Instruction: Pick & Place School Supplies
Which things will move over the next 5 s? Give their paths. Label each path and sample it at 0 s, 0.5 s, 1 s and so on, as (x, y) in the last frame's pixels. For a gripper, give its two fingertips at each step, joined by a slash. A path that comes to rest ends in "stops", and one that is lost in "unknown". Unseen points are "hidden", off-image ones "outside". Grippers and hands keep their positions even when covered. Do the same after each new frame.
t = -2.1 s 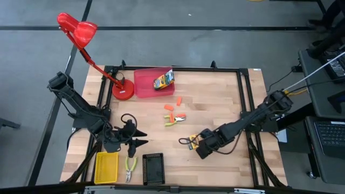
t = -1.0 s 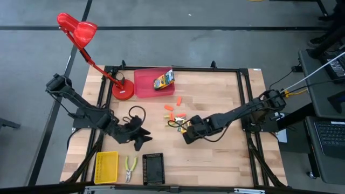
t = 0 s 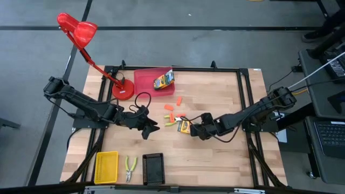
yellow and green crayon box: (187, 128) (187, 128) (187, 128) (187, 128) (187, 128) (198, 130) stops
robot's left gripper: (158, 124)/(160, 128) (158, 124)/(160, 128) (158, 124)/(160, 129) (158, 124)/(160, 129) (158, 124)/(160, 129) (158, 125)/(160, 129) (162, 131)/(164, 136) (171, 127)/(172, 133) (186, 120)/(189, 126) (197, 124)/(200, 130) (197, 125)/(200, 130)
robot's right gripper: (196, 130)/(198, 130) (196, 129)/(198, 129) (198, 130)/(200, 130) (198, 129)/(200, 129) (198, 130)/(200, 130) (202, 134)/(205, 134) (203, 136)/(205, 136) (204, 140)/(206, 140) (206, 147)/(208, 147) (206, 150)/(208, 149) (206, 150)/(207, 149)

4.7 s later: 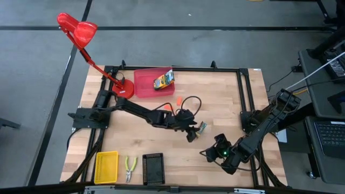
yellow and green crayon box: (200, 130) (200, 129) (201, 123) (197, 98) (172, 72) (160, 79) (159, 80) (155, 81) (149, 83) (146, 84) (146, 85)
robot's left gripper: (197, 123)/(200, 129) (197, 126)/(199, 130) (199, 123)/(199, 123) (196, 93)/(196, 93) (167, 67)/(167, 67) (158, 75)/(158, 75) (157, 75)/(157, 75) (162, 78)/(162, 78) (166, 77)/(170, 78) (167, 98)/(169, 102) (160, 118)/(162, 123)
robot's right gripper: (206, 150)/(207, 150) (205, 150)/(207, 149) (205, 150)/(207, 150) (203, 147)/(205, 146) (201, 142)/(203, 141) (201, 140)/(202, 139) (200, 140)/(202, 140) (200, 141)/(202, 140) (200, 141)/(202, 140) (197, 137)/(198, 136) (186, 132)/(187, 131)

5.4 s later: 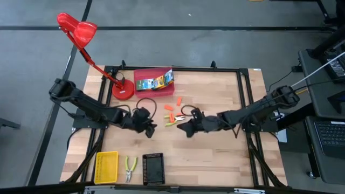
green-handled short-nose pliers: (174, 120) (174, 120) (174, 120) (174, 120) (174, 120) (174, 120) (174, 118) (172, 125) (172, 124) (170, 124) (168, 125)
orange eraser: (171, 117) (171, 117) (171, 117) (171, 117) (171, 117) (171, 117) (172, 117) (172, 122) (171, 122) (169, 123) (167, 123)
robot's right gripper: (177, 126)/(178, 125) (184, 118)/(186, 118) (185, 127)/(186, 125) (184, 125)/(184, 123) (182, 122)/(184, 116) (182, 123)/(184, 117) (181, 124)/(183, 120) (179, 133)/(180, 127) (177, 129)/(179, 124) stops

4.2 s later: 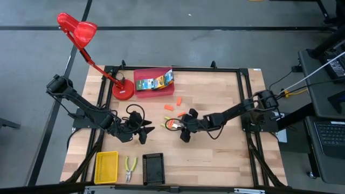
green-handled short-nose pliers: (171, 124) (169, 125) (167, 126) (164, 127) (156, 122) (158, 132) (159, 154) (156, 162) (155, 168) (156, 165) (155, 164)
orange eraser: (171, 122) (169, 123) (166, 124) (164, 124) (158, 116) (162, 109) stops
robot's left gripper: (152, 123)/(155, 128) (152, 123)/(155, 128) (152, 124)/(155, 128) (152, 123)/(155, 128) (153, 124)/(156, 128) (153, 123)/(155, 128) (151, 119)/(155, 124) (148, 118)/(151, 122) (144, 114)/(147, 119) stops
robot's right gripper: (178, 127)/(180, 122) (178, 130)/(180, 124) (179, 128)/(181, 123) (172, 131)/(173, 128) (164, 124)/(165, 122) (168, 140)/(168, 138) (170, 155)/(170, 152) (171, 159)/(171, 156) (167, 167)/(167, 164) (168, 163)/(168, 160) (167, 162)/(167, 159)

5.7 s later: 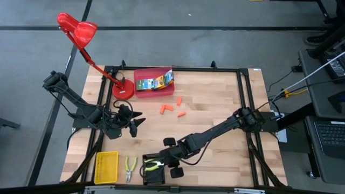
robot's left gripper: (143, 114)/(146, 119) (143, 114)/(146, 119) (143, 114)/(146, 119) (143, 114)/(146, 119) (143, 114)/(146, 119) (143, 115)/(146, 120) (143, 115)/(146, 120) (142, 115)/(145, 120) (137, 124)/(139, 130) (132, 145)/(134, 150) (134, 154)/(135, 162)
robot's right gripper: (166, 163)/(165, 160) (166, 163)/(165, 160) (164, 165)/(164, 160) (164, 164)/(163, 160) (161, 165)/(160, 161) (159, 167)/(158, 162) (161, 167)/(160, 161) (161, 165)/(160, 157) (173, 147)/(173, 139) (184, 130)/(186, 123) (193, 127)/(196, 119)

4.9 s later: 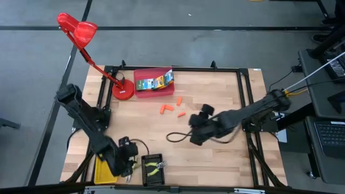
green-handled needle-nose pliers: (130, 169) (130, 169) (130, 169) (130, 169) (130, 168) (130, 168) (130, 168) (141, 170) (153, 171) (164, 173) (158, 176)
robot's left gripper: (136, 155)/(137, 162) (126, 165)/(125, 173) (126, 160)/(122, 165) (127, 166)/(123, 169) (129, 164)/(125, 168) (129, 164)/(128, 165) (129, 163)/(128, 164) (131, 170)/(130, 171) (151, 172)/(151, 173) (162, 179)/(162, 180) (156, 181)/(156, 182)
robot's right gripper: (191, 126)/(194, 118) (200, 130)/(203, 122) (203, 136)/(206, 129) (204, 138)/(208, 131) (205, 141)/(208, 135) (204, 142)/(208, 135) (205, 142)/(208, 135) (206, 145)/(210, 139) (208, 146)/(211, 140) (211, 150)/(213, 143) (212, 151)/(214, 144)

